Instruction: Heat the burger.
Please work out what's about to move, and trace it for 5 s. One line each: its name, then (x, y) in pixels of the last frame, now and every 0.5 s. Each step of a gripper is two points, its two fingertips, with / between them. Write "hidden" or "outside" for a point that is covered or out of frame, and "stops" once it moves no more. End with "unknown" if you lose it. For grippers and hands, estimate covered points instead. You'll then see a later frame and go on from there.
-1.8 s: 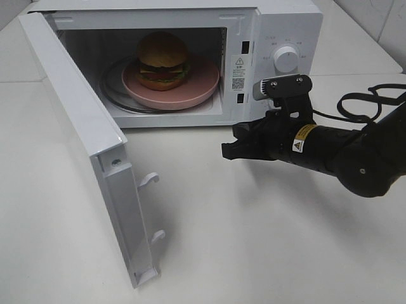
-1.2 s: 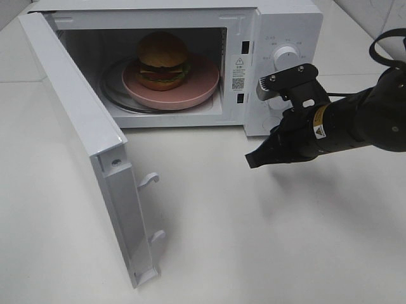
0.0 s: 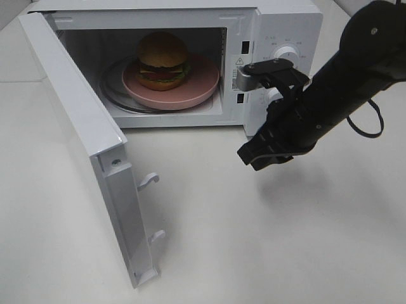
right gripper: (241, 155)/(256, 165) (206, 137)/(216, 125) (174, 129)/(182, 108) (169, 142)/(165, 124) (170, 141)/(158, 118) (170, 138)/(160, 109) (173, 140)/(164, 107) (176, 143)/(167, 105) (182, 143)/(173, 101) (186, 141)/(178, 98) (183, 133)/(179, 100)

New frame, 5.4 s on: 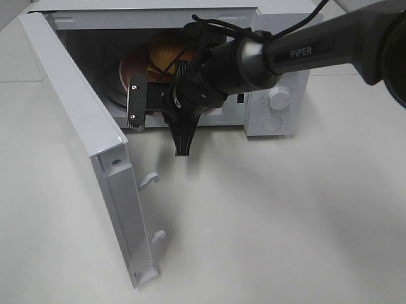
burger: (173, 60) (183, 67) (183, 66) (181, 63) (185, 72) (196, 92) (220, 113) (252, 136) (298, 143) (353, 142) (395, 142)
pink plate: (169, 79) (170, 79) (170, 79) (167, 80) (171, 93) (183, 111) (208, 132) (240, 155) (286, 163) (341, 160) (382, 158)
right gripper: (181, 127)/(179, 101) (182, 117)/(181, 107) (186, 115)/(184, 106) (192, 116)/(189, 106) (205, 127)/(200, 118) (225, 145)/(220, 135) (256, 166)/(251, 156) (293, 190)/(288, 179) (333, 200)/(329, 188) (373, 200)/(372, 187) (405, 201)/(405, 188)

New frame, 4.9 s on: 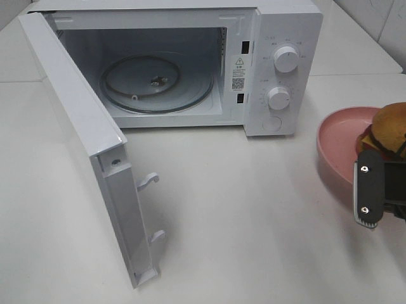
burger: (397, 141) (386, 149) (376, 157) stops
pink plate: (384, 157) (375, 164) (365, 170) stops
right gripper: (405, 199)/(405, 187) (401, 205)/(400, 192) (396, 210)/(394, 198) (395, 221)/(393, 179) (383, 225)/(372, 156) (353, 182)/(334, 150) (356, 119)/(370, 116) (381, 117)/(390, 97) outside outside outside

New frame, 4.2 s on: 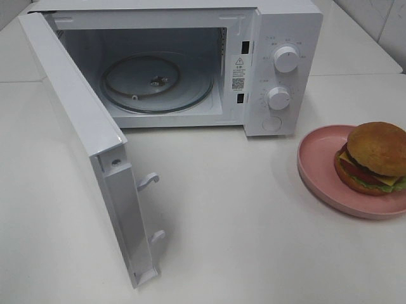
white microwave door: (90, 137) (90, 137) (90, 137) (90, 137) (90, 137) (90, 137) (90, 137) (90, 137) (94, 136) (124, 119) (142, 96)
left gripper: outside outside outside outside outside outside outside outside (36, 93)/(21, 74) (79, 98)/(64, 75) (133, 96)/(117, 71)

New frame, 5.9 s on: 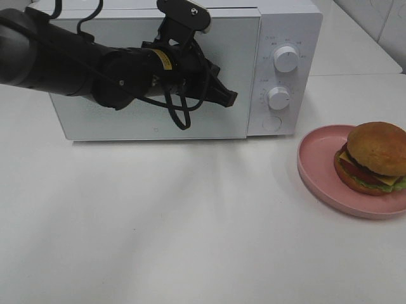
left gripper: (234, 99)/(218, 70) (236, 92)/(216, 71) (168, 66)/(147, 67) outside outside outside outside outside outside outside outside

